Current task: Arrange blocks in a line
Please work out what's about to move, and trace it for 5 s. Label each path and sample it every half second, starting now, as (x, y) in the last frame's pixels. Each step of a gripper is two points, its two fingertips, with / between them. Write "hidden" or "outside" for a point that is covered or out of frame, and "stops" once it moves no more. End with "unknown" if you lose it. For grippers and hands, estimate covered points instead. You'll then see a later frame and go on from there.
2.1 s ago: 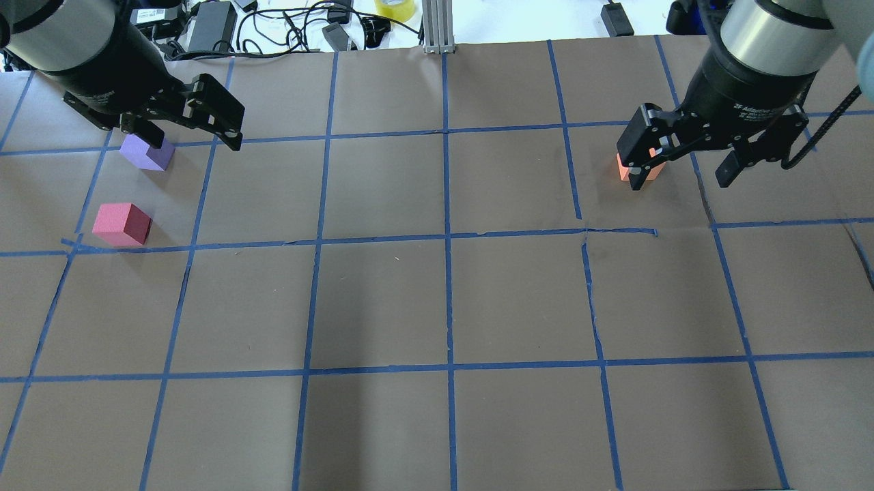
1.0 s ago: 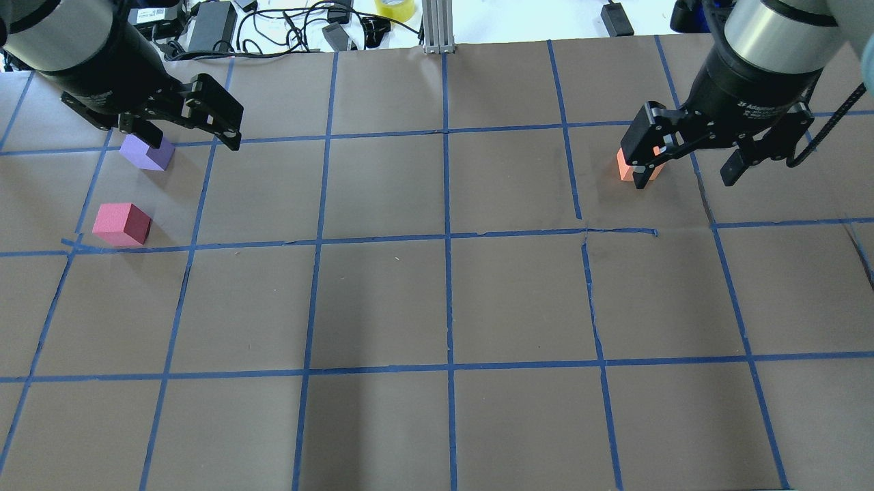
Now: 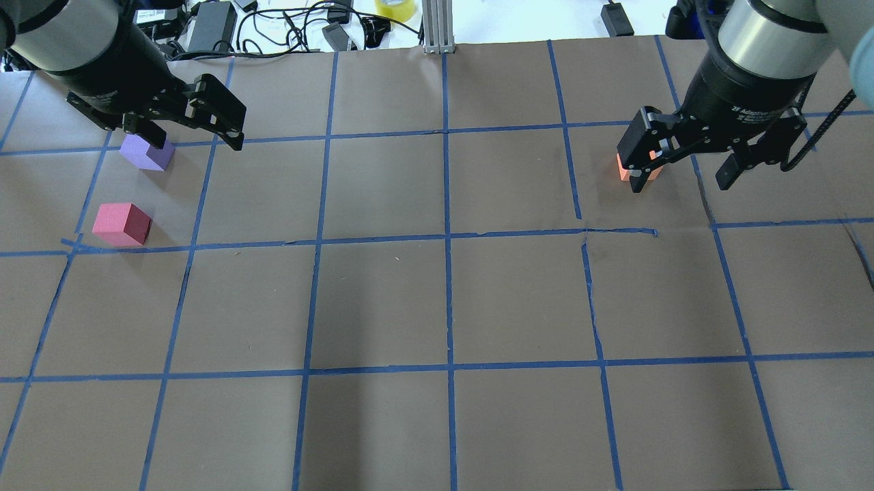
orange block: (640, 158) (640, 158) (640, 158) (640, 158) (640, 158) (640, 158) (640, 158) (640, 158) (641, 158) (628, 153) (564, 147)
robot's right gripper: (637, 185)/(717, 183) (637, 186)/(716, 184) (641, 163)/(715, 163) (646, 138)/(708, 134) (645, 132)/(697, 124) (635, 140)/(682, 132) (631, 144)/(677, 139) (623, 147)/(668, 147) (620, 154)/(662, 156) (623, 151)/(653, 153) (546, 133)/(577, 138)

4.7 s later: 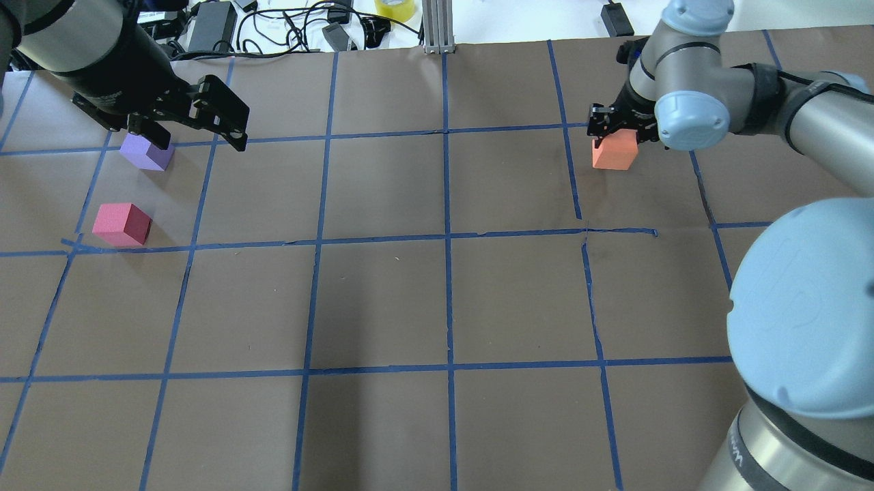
orange block: (615, 147) (527, 147) (457, 153) (430, 165) (417, 170) stops
robot's left gripper: (171, 143)/(241, 143) (161, 143)/(233, 144) (150, 143)/(224, 145) (145, 145)/(219, 147) (141, 141)/(215, 142) (143, 136)/(215, 137) (173, 133)/(240, 129) (275, 131)/(333, 129) (357, 147)/(406, 142) (395, 155)/(439, 148) (399, 156)/(443, 147)
robot's right gripper: (599, 143)/(629, 146) (509, 135)/(538, 139) (441, 151)/(469, 152) (417, 166)/(445, 166) (401, 167)/(434, 168) (390, 157)/(435, 160) (428, 123)/(479, 128) (502, 99)/(559, 100) (561, 100)/(623, 97) (577, 100)/(642, 98) (590, 148)/(657, 146)

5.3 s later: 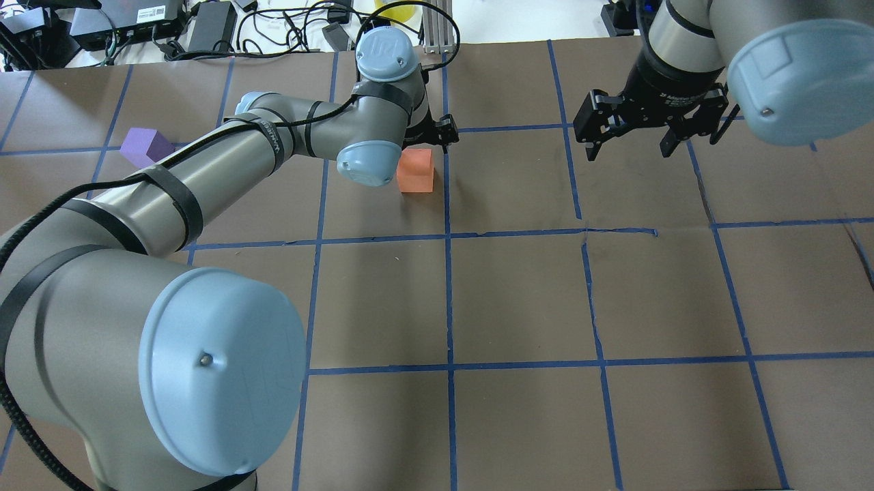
orange block: (415, 170) (360, 154) (304, 138) (249, 134) (128, 152) (85, 161) (107, 168) (126, 177) (133, 178) (138, 178) (141, 177)
robot's left gripper: (400, 157)/(441, 148) (395, 147)/(420, 143) (325, 119)/(352, 113) (187, 116)/(211, 113) (88, 141)/(110, 142) (79, 143)/(99, 145) (102, 155)/(121, 154) (120, 166)/(139, 164) (132, 166)/(151, 164) (111, 157)/(149, 158) (51, 150)/(100, 149)

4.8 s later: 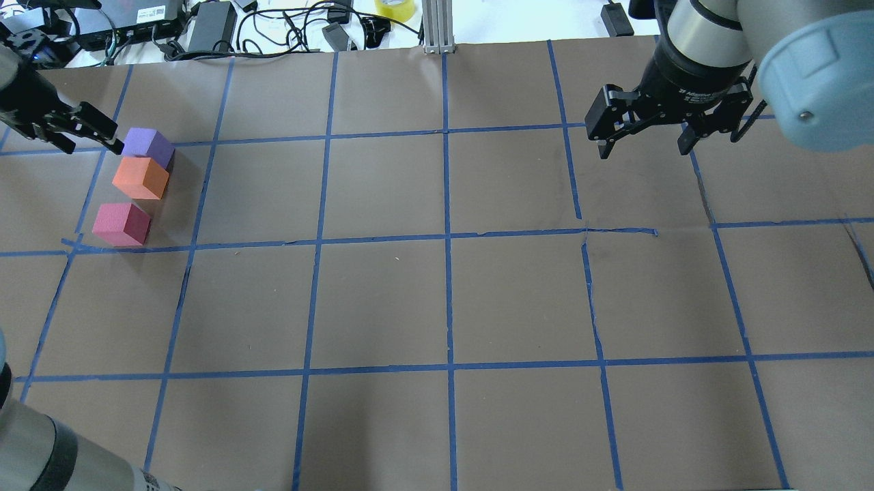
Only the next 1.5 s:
robot's left gripper: (77, 151)/(122, 150) (14, 148)/(74, 145) (126, 146)/(199, 133) (187, 139)/(263, 131)

